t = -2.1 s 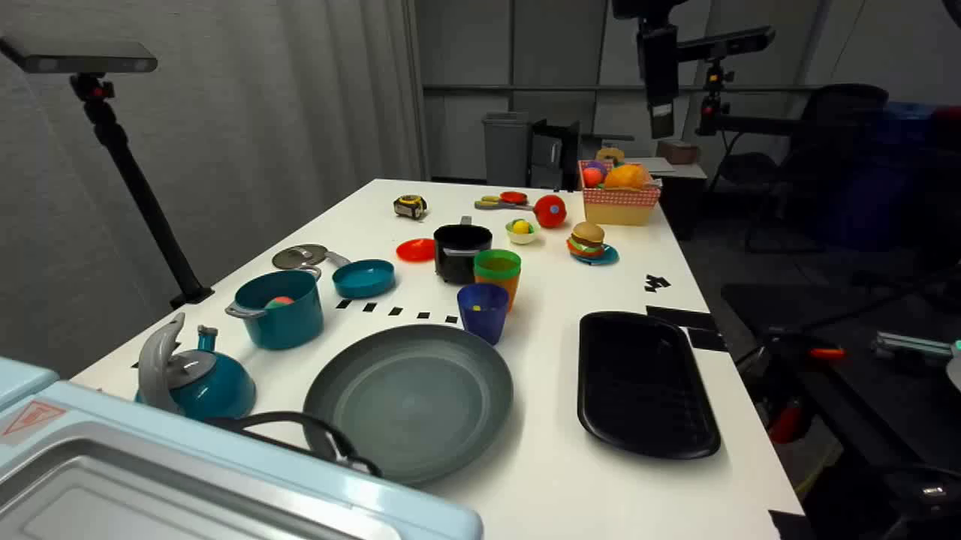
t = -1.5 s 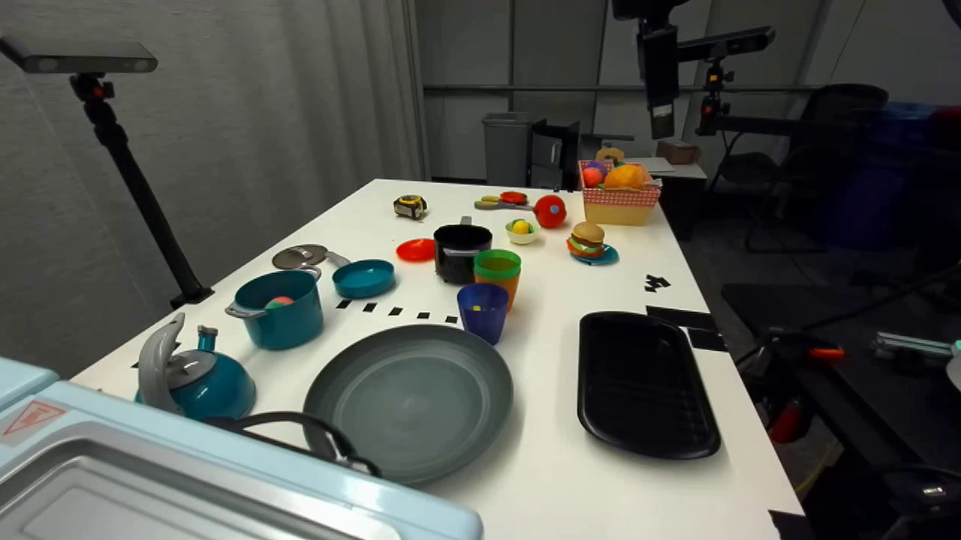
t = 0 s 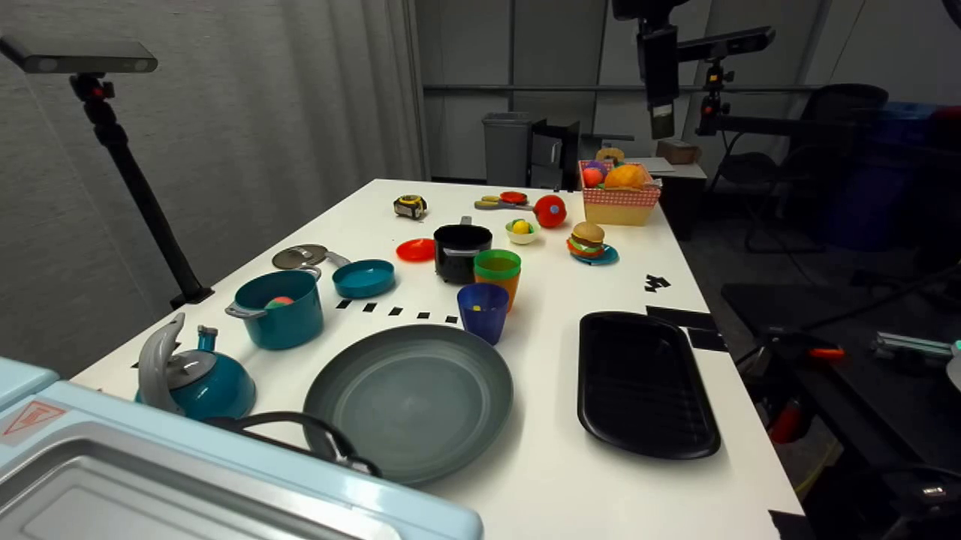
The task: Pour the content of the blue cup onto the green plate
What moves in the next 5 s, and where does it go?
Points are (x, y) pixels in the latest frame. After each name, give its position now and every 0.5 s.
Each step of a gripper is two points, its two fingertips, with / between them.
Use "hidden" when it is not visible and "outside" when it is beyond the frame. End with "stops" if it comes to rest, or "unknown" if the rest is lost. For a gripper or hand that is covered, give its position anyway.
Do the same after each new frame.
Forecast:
gripper: (659, 108)/(663, 134) (659, 108)/(663, 134) (659, 108)/(663, 134) (658, 109)/(665, 135) (649, 110)/(665, 134) (625, 112)/(642, 136) (619, 114)/(636, 140) (595, 118)/(618, 149) (569, 133)/(588, 163) (556, 141)/(570, 172) (539, 165)/(561, 199)

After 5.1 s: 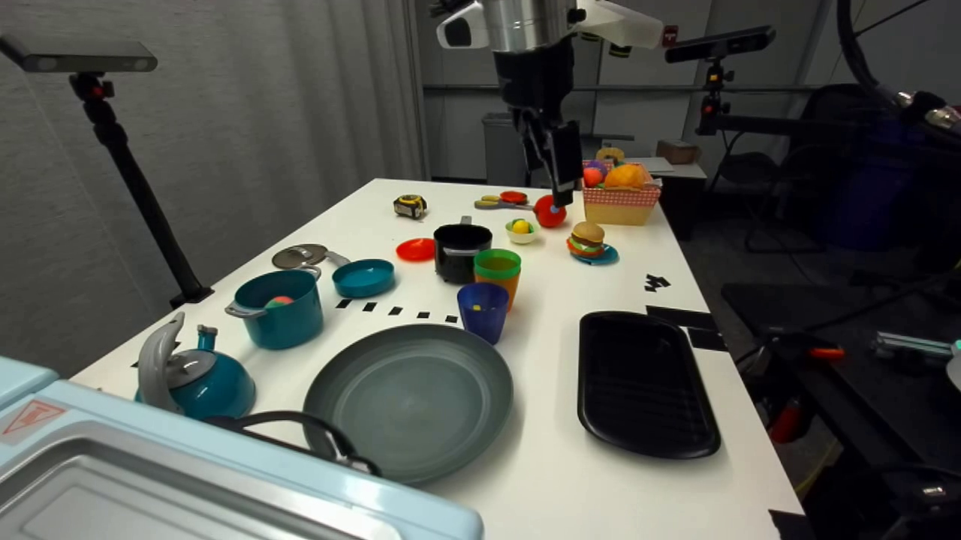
gripper: (537, 167)/(562, 201) (500, 177)/(533, 207) (479, 185)/(509, 217) (479, 192)/(515, 220) (477, 192)/(517, 218) (477, 192)/(517, 219) (477, 194)/(517, 220) (474, 203)/(521, 225) (475, 205)/(523, 225) stops

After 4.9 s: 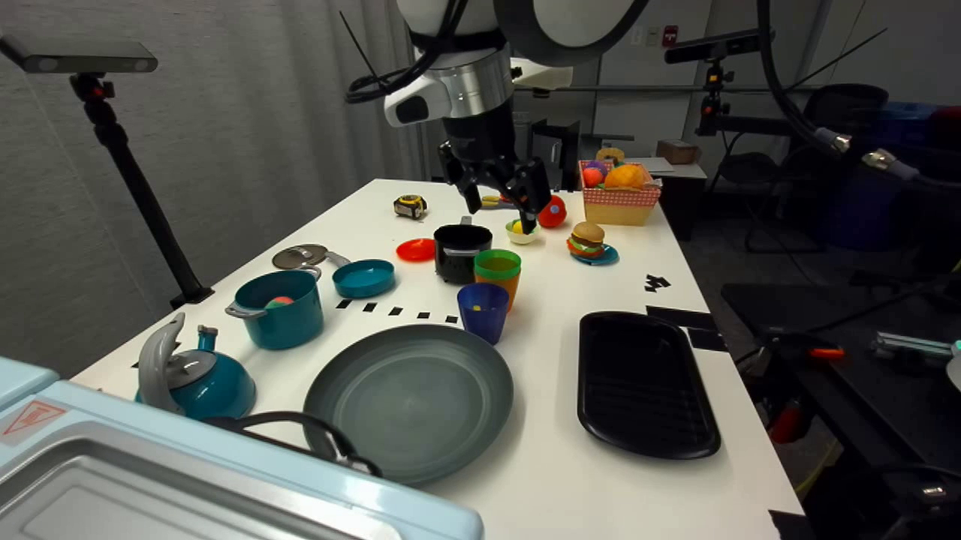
blue cup: (483, 312) (483, 312) (483, 312) (483, 312) (483, 312) (483, 312) (483, 312) (485, 313) (502, 315) (511, 311) (505, 306)
yellow toy fry: (476, 310) (476, 310) (476, 310) (476, 310) (476, 310) (476, 310) (476, 310) (478, 310) hidden hidden (504, 304)
gripper: (478, 208)/(528, 227) (486, 212)/(538, 227) (494, 212)/(547, 225) (489, 213)/(541, 227) (483, 214)/(536, 229) (481, 268)/(530, 286) (473, 287)/(520, 307) (491, 300)/(539, 318) (524, 318)/(555, 328) (533, 318)/(538, 319) (529, 306)/(533, 307)

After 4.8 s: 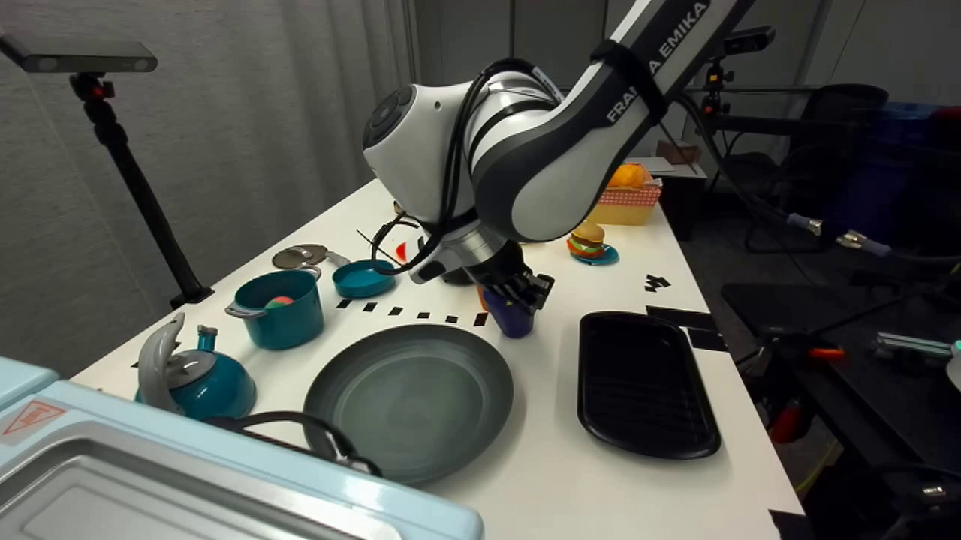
blue cup: (509, 306) (499, 306) (479, 309) (471, 309) (465, 309) (472, 307) stops
yellow toy fry: (508, 305) (499, 303) (479, 305) (471, 305) (465, 304) (472, 303) stops
gripper: (530, 309)/(534, 310) (520, 306)/(524, 307) (500, 310)/(504, 311) (485, 312)/(490, 313) (486, 310)/(490, 311) (494, 307)/(498, 308) stops

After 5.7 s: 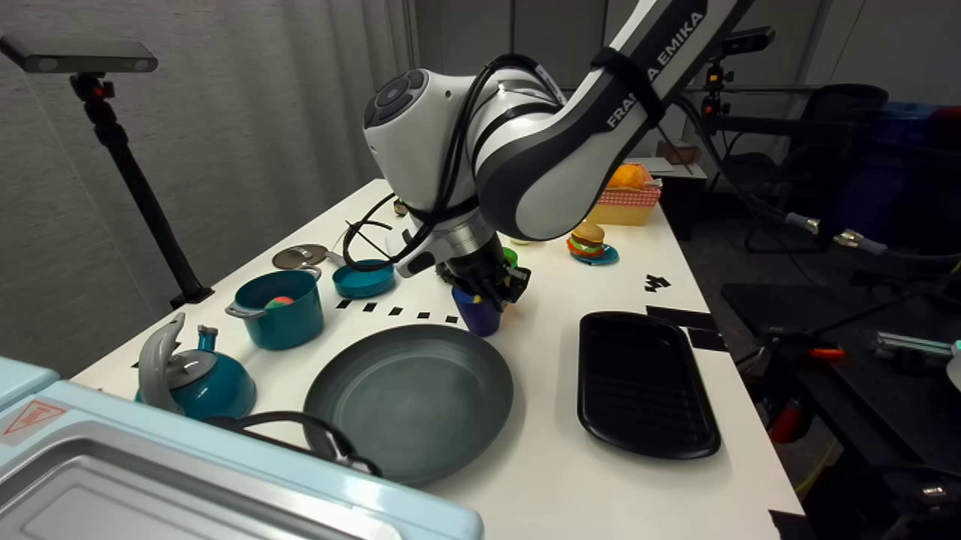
blue cup: (478, 307) (478, 307) (477, 307) (473, 306) (468, 305) (467, 305) (455, 298) (438, 287) hidden hidden hidden
yellow toy fry: (476, 301) (476, 301) (476, 301) (473, 301) (468, 301) (467, 300) (455, 296) (439, 287) hidden hidden hidden
gripper: (499, 306)/(503, 306) (499, 306)/(503, 306) (499, 306)/(503, 306) (492, 305)/(497, 305) (490, 305)/(494, 306) (490, 305)/(494, 306) (478, 299)/(482, 300) (457, 291)/(461, 291) (448, 277)/(452, 278) (439, 263)/(443, 263) (428, 246)/(432, 247)

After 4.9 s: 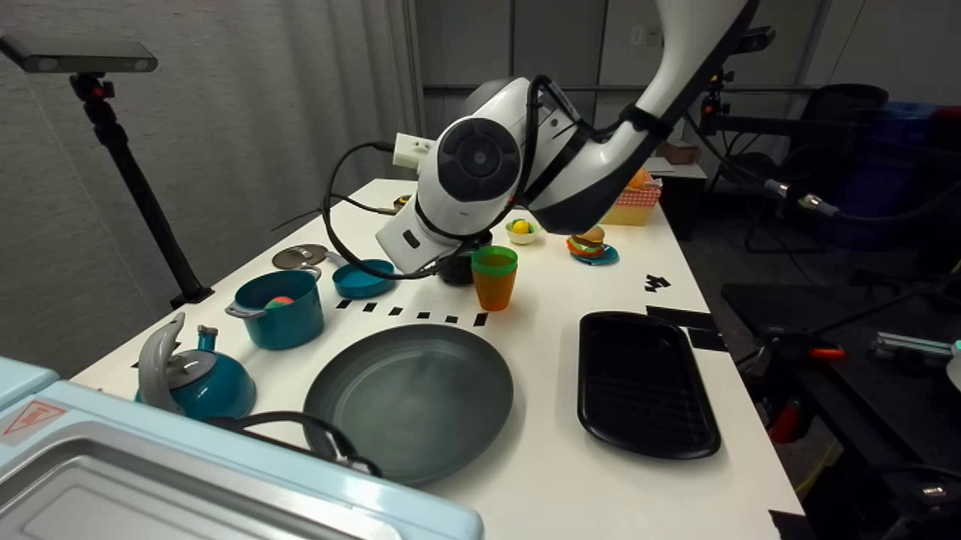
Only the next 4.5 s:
blue cup: hidden hidden hidden (372, 131) (366, 112) (368, 91) (370, 81) (368, 70) (368, 52) (372, 36)
yellow toy fry: hidden hidden hidden (363, 135) (360, 120) (377, 144) (430, 271) (411, 300) stops
yellow toy fry: hidden hidden hidden hidden hidden (363, 110) (411, 239) (402, 286) stops
gripper: (429, 248)/(433, 249) (418, 209)/(422, 210) (403, 167)/(407, 168) (388, 133)/(392, 134) (383, 112)/(387, 113) (384, 90)/(389, 91) (388, 82)/(392, 83) (385, 74)/(390, 75) (385, 56)/(390, 58) (390, 40)/(394, 41)

